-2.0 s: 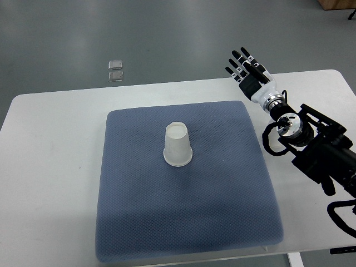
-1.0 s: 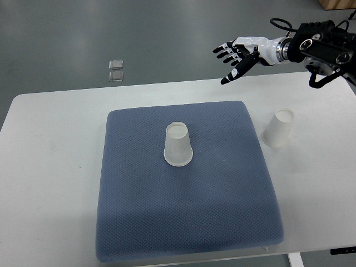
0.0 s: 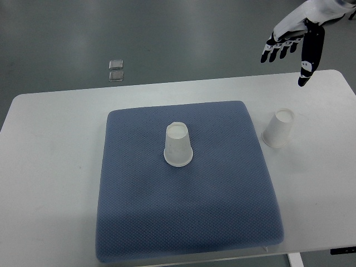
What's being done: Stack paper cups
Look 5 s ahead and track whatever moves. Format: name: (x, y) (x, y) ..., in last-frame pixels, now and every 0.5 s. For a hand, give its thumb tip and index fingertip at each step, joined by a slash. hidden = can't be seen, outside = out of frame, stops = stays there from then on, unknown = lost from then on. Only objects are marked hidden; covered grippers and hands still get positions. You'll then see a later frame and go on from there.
white paper cup: (278, 129) (278, 129) (278, 129) (278, 129) (278, 129) (278, 129) (278, 129) (277, 127) (279, 113) (285, 66) (278, 36)
five-fingered robot hand: (301, 85)/(263, 62) (290, 80)/(259, 52) (289, 116)/(266, 90) (295, 127)/(275, 100) (291, 129)/(274, 102) (288, 131)/(273, 104) (285, 132)/(271, 109) (284, 130)/(271, 113) (284, 113)/(274, 98) (293, 65)/(278, 49) (288, 32)/(269, 15)

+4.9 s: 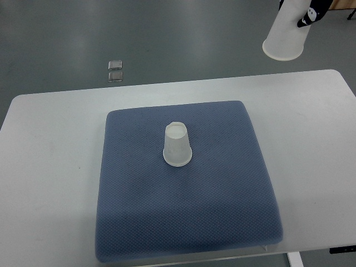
white paper cup: (288, 30) (240, 59) (191, 87) (174, 103) (178, 110) (179, 113) (179, 115) (179, 119) (180, 123) (179, 130) (179, 138)
five-fingered robot hand: (299, 26)/(279, 9) (248, 56)/(230, 39) (198, 86)/(181, 68) (180, 102)/(163, 84) (184, 109)/(168, 92) (185, 113)/(170, 97) (185, 115)/(171, 98) (186, 120)/(172, 103) (187, 125)/(173, 107) (177, 116)/(164, 92) (168, 107)/(156, 76)

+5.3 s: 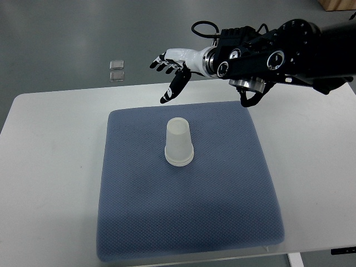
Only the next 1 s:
five-fingered robot hand: (162, 102)/(151, 67) (196, 50)/(207, 32) (236, 55)/(240, 42)

